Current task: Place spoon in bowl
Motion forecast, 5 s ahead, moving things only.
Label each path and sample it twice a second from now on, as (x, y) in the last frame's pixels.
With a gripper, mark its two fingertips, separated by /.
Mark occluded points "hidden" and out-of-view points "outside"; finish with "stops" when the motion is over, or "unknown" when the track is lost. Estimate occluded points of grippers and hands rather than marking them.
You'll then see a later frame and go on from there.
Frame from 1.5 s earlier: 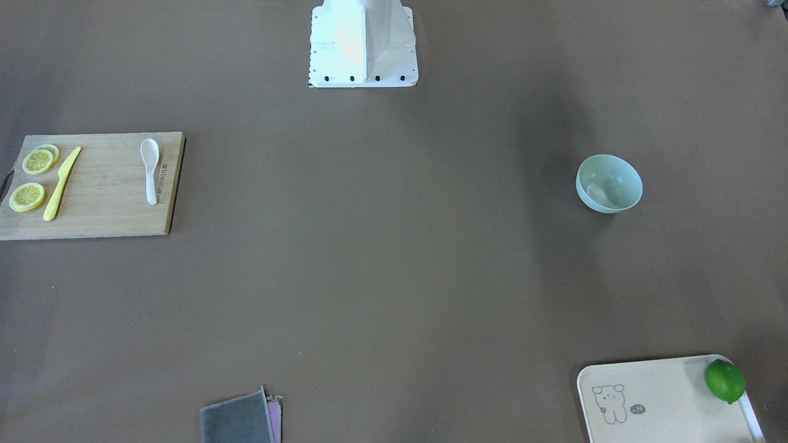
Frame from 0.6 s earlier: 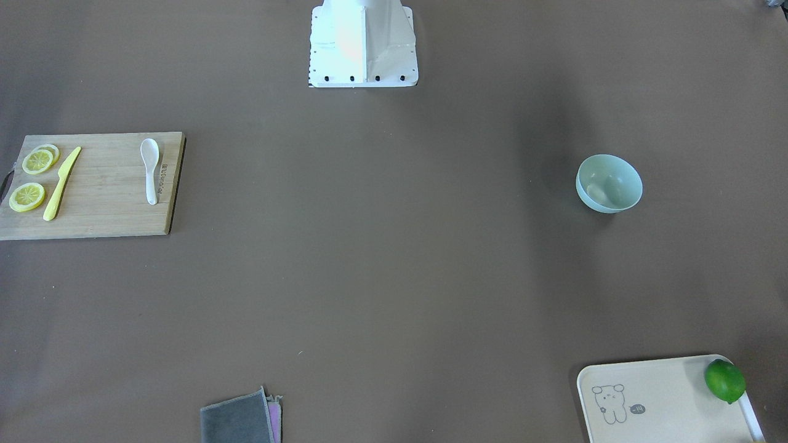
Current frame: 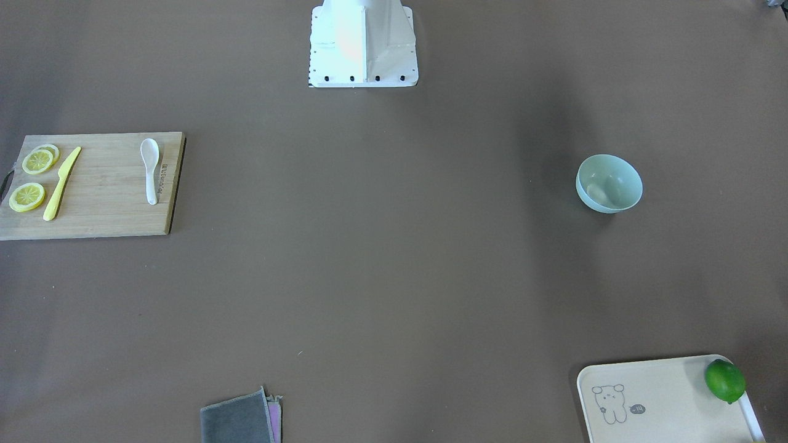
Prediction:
robot's left gripper: outside outside outside outside outside outside outside outside outside/(766, 184) (734, 207)/(690, 200) (688, 197)/(648, 189)

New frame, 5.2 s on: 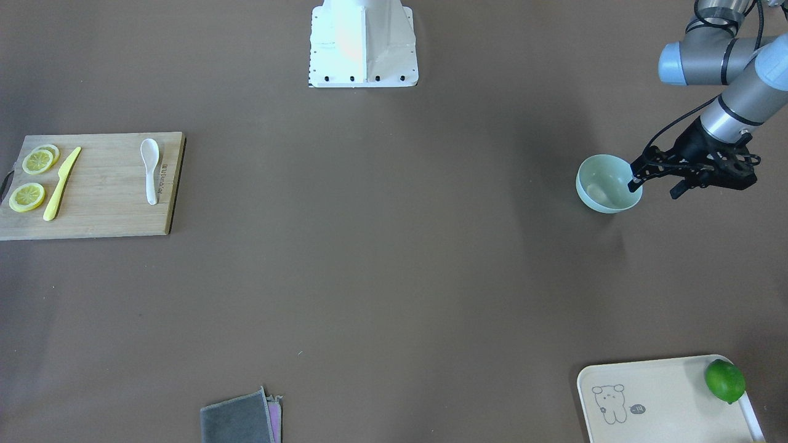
pale green bowl: (609, 183) (609, 183) (609, 183) (607, 182) (602, 180) (542, 190) (442, 210) (352, 229) (353, 236) stops
robot's left gripper: (670, 196)/(631, 189) (659, 194)/(621, 188) (652, 193)/(622, 188) (631, 189)/(630, 189) (627, 183)/(625, 183) (576, 218)/(574, 218) (444, 226)/(441, 226) (387, 230)/(385, 230) (387, 231)/(382, 231) (434, 224)/(392, 220) (538, 243)/(491, 233)
robot's right gripper: outside outside outside outside outside outside outside outside outside outside (4, 183)/outside

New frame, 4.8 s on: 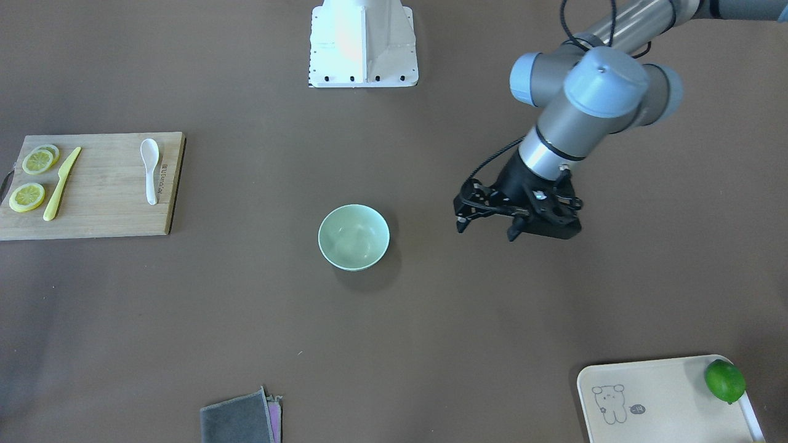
white spoon: (150, 167) (150, 167) (150, 167) (150, 167) (151, 167) (151, 167) (151, 168) (150, 168) (150, 165) (193, 188) (251, 223)
robot's left gripper: (510, 237)/(464, 229) (556, 246)/(509, 235) (560, 246)/(512, 236) (560, 246)/(513, 235) (559, 246)/(511, 235) (558, 247)/(511, 236) (558, 246)/(511, 235) (558, 246)/(510, 235) (558, 246)/(510, 235) (559, 245)/(512, 234) (578, 247)/(531, 237)
robot's right gripper: outside (83, 175)/(34, 183) (149, 170)/(105, 180) (165, 177)/(125, 187) (169, 181)/(134, 190) (169, 187)/(141, 194) (161, 187)/(147, 190) (156, 188)/(148, 190) (157, 184)/(148, 187) (176, 188)/(167, 190) (253, 246)/(243, 248)

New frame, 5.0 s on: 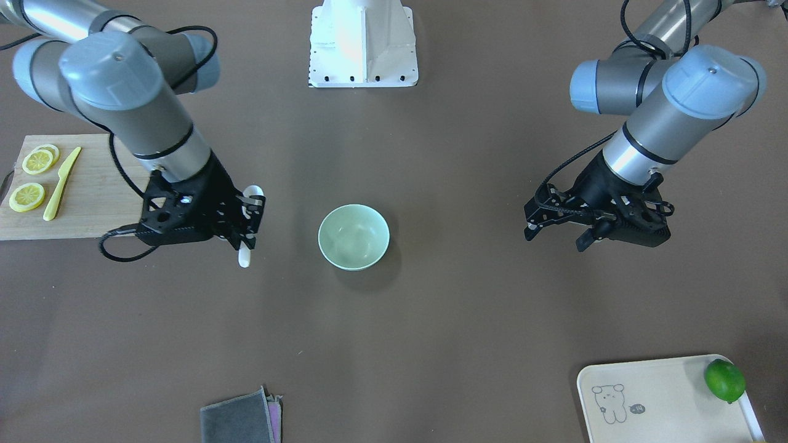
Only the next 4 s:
white spoon: (249, 223) (290, 233) (331, 243) (353, 250) stops
robot's left gripper: (575, 247)/(528, 236) (627, 252)/(578, 241) (635, 254)/(586, 243) (636, 254)/(587, 244) (642, 256)/(592, 245) (668, 258)/(616, 249) (712, 264)/(658, 260) (767, 229)/(714, 225) outside
robot's right gripper: (248, 243)/(238, 244) (330, 274)/(320, 275) (356, 263)/(347, 264) (358, 260)/(349, 261) (375, 252)/(335, 258) (278, 262)/(226, 271) (126, 273)/(72, 277) outside outside

